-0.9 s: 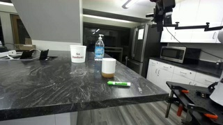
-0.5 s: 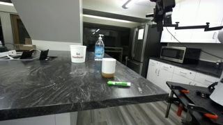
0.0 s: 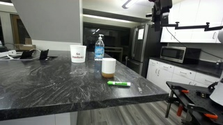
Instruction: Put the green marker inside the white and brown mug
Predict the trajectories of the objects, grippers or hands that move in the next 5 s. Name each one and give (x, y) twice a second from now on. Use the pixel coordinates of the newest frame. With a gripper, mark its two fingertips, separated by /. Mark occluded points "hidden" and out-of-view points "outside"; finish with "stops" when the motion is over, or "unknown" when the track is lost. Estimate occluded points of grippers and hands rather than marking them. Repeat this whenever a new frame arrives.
green marker: (119, 84) (119, 84) (119, 84) (119, 84) (119, 84) (119, 85) (120, 84) (122, 74) (124, 62) (126, 52) (126, 52)
gripper: (157, 31)/(164, 26) (136, 43)/(140, 42) (126, 63)/(130, 66) (125, 75)/(129, 80) (123, 82)/(127, 88) (123, 85)/(124, 87) (123, 85)/(124, 86) (130, 77)/(131, 78) (128, 62)/(128, 62) (131, 52)/(131, 52) (131, 50)/(131, 50)

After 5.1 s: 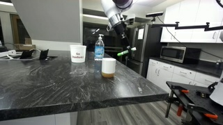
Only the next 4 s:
green marker: (126, 52) (122, 56) (122, 48) (121, 51) (119, 55) (114, 62) (110, 66) stops
gripper: (130, 52)/(130, 52) (125, 57)/(125, 57) (125, 48)/(126, 48) (125, 49)/(125, 49) (125, 54)/(124, 54) (115, 56)/(113, 56) (106, 50)/(100, 48) (109, 41)/(104, 40) (128, 38)/(125, 37)

